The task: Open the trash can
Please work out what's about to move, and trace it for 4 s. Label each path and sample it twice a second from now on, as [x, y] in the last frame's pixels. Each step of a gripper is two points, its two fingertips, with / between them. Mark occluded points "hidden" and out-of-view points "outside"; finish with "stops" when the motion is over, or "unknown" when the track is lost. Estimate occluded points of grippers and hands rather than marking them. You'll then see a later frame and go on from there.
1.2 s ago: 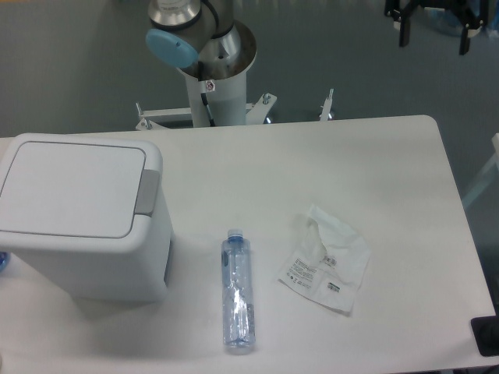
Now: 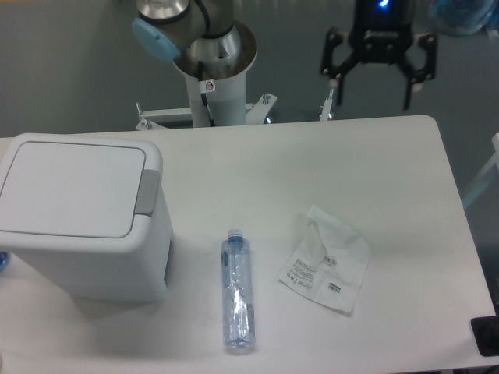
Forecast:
white trash can lid: [72, 189] [72, 189] [72, 189] [72, 189] [72, 189] [72, 189] [71, 189] [49, 180] [8, 162]
gripper: [403, 108]/[340, 106] [340, 139]/[280, 137] [276, 180]/[216, 175] [232, 193]/[173, 189] [218, 197]/[161, 193] [215, 201]/[158, 197] [213, 204]/[157, 199] [213, 204]/[157, 200] [215, 199]/[156, 195]

